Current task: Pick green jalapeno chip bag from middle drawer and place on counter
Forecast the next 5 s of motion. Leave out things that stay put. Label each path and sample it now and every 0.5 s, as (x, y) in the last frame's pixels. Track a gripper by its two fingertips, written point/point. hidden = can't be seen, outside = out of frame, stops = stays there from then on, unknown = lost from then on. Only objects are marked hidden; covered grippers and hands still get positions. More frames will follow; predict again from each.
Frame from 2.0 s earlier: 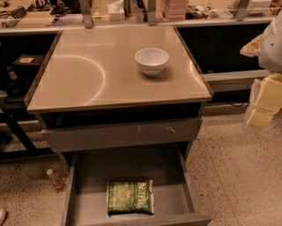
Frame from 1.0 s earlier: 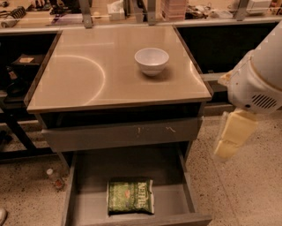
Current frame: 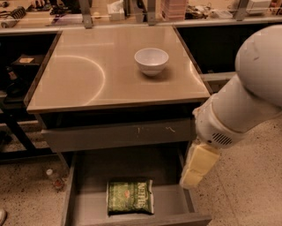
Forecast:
robot gripper with yellow fingers: (185, 186)/(193, 113) (172, 195)/(181, 124) (158, 204)/(169, 136) (146, 211)/(158, 146) (137, 212)/(150, 153) (128, 214)/(143, 159) (123, 213)/(138, 165) (123, 215)/(138, 166) (123, 215)/(138, 169) (125, 215)/(138, 170) (126, 214)/(138, 171)

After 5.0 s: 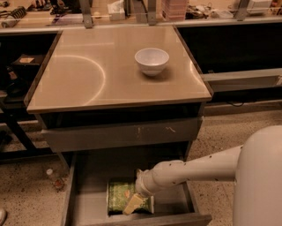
green jalapeno chip bag: (130, 197) (130, 197) (130, 197) (130, 197) (129, 198) (128, 198) (128, 197) (127, 194) (125, 190) (125, 186) (126, 176)
robot gripper with yellow fingers: (126, 214)/(138, 171) (126, 213)/(138, 172) (125, 216)/(137, 176) (125, 209)/(133, 181) (125, 203)/(130, 185) (125, 201)/(128, 188) (124, 200)/(128, 188) (122, 195)/(126, 183) (120, 192)/(124, 180) (119, 188)/(123, 176) (119, 178)/(124, 166)

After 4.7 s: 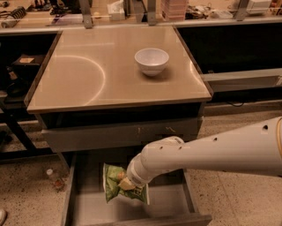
green jalapeno chip bag: (126, 184) (126, 172) (123, 159) (118, 146) (114, 134) (113, 127) (109, 109) (102, 84) (88, 69) (78, 63) (74, 66)
robot gripper with yellow fingers: (120, 186)/(124, 174) (119, 174)/(123, 162) (116, 162)/(120, 149) (111, 149)/(115, 136) (106, 136)/(111, 124) (105, 130)/(109, 118) (102, 111)/(106, 99) (96, 86)/(99, 75) (85, 71)/(88, 60) (75, 65)/(79, 54) (71, 68)/(75, 57)

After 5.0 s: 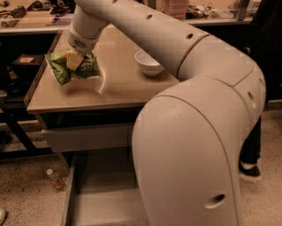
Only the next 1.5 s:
green jalapeno chip bag: (74, 66) (75, 69) (76, 72) (77, 72)
robot gripper with yellow fingers: (71, 68)/(75, 57) (72, 71)/(76, 60) (74, 75)/(78, 64) (74, 74)/(78, 62)

